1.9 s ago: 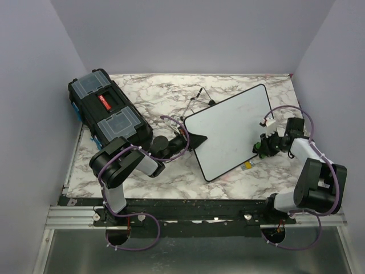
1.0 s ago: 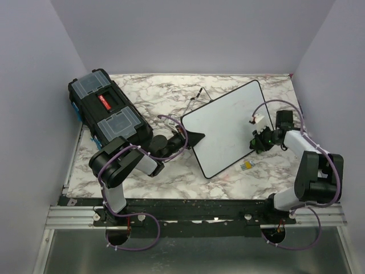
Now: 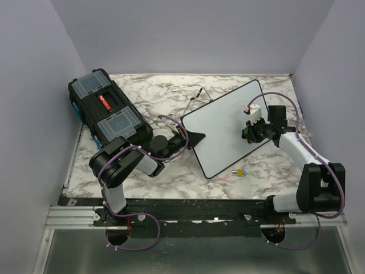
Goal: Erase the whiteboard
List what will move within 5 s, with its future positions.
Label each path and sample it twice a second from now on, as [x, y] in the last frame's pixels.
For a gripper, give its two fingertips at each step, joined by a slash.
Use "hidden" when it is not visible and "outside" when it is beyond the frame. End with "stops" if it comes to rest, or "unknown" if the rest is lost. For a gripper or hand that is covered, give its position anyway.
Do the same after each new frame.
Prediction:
green eraser: [246, 134] [245, 135] [244, 136] [240, 135] [230, 132] [221, 129] [219, 139] [239, 145] [254, 142] [254, 148] [256, 143]
robot's right gripper: [246, 136]/[248, 135] [226, 158]/[226, 156] [250, 136]/[252, 134] [227, 152]/[228, 150] [208, 157]/[209, 155] [221, 126]/[222, 124] [215, 149]/[216, 147] [247, 142]/[249, 141] [252, 146]/[254, 144] [257, 149]/[259, 147] [255, 147]/[256, 145]

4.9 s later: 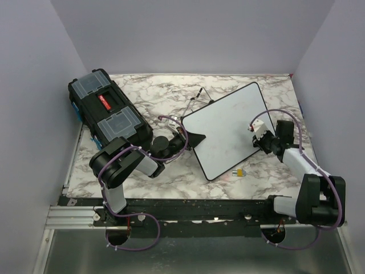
whiteboard: [230, 131] [227, 128] [227, 128] [227, 127] [225, 125] [226, 128] [229, 130] [231, 131] [233, 124] [218, 94] [209, 74]
green eraser: [257, 142] [252, 150] [252, 145] [233, 146] [243, 116] [246, 110] [217, 123] [251, 106] [250, 102] [249, 118] [250, 124]
robot's left gripper: [205, 135]/[205, 135] [204, 135]/[204, 135] [204, 134]/[204, 134] [204, 134]/[204, 134] [203, 131]/[203, 131] [205, 133]/[205, 133] [205, 134]/[205, 134] [206, 135]/[206, 135] [207, 127]/[207, 127] [198, 98]/[198, 98] [192, 83]/[192, 83]
robot's right gripper: [259, 144]/[260, 142] [249, 155]/[250, 153] [257, 143]/[258, 142] [231, 154]/[231, 152] [239, 113]/[241, 112] [244, 113]/[245, 112] [219, 123]/[221, 122] [251, 108]/[253, 107] [250, 104]/[252, 102] [249, 120]/[250, 118] [249, 126]/[251, 124]

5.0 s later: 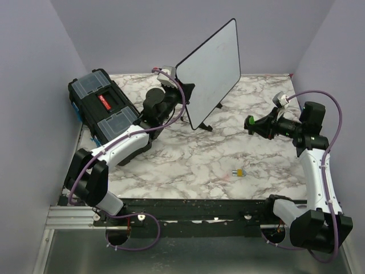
whiteboard: [209, 74] [196, 80] [200, 83] [205, 82] [208, 83] [204, 89] [199, 95] [196, 100] [195, 101] stops
robot's left gripper: [192, 83]/[192, 83] [184, 88]/[184, 88] [187, 87]/[187, 87] [194, 83]/[194, 83] [197, 86]/[197, 86] [191, 95]/[191, 95] [186, 104]/[186, 104] [184, 117]/[185, 117] [178, 120]/[188, 121] [173, 117]/[189, 119] [164, 129]/[181, 132]

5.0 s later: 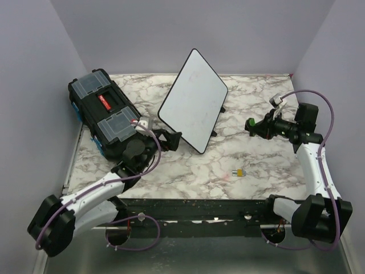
green eraser: [250, 126] [259, 134] [266, 140] stops
robot's left gripper: [164, 130]/[181, 132] [153, 138]/[169, 142] [146, 124]/[161, 130] [125, 111]/[139, 109] [119, 115]/[136, 114] [119, 127]/[137, 127] [120, 125]/[139, 128] [117, 126]/[136, 127] stops
robot's right gripper: [251, 128]/[252, 126] [260, 142]/[264, 140] [262, 125]/[279, 120] [275, 93]/[295, 92] [282, 94]/[302, 100] [257, 120]/[272, 116] [251, 127]/[261, 116] [254, 123]/[267, 118] [257, 117]/[272, 115] [256, 118]/[271, 115] [256, 118]/[269, 115]

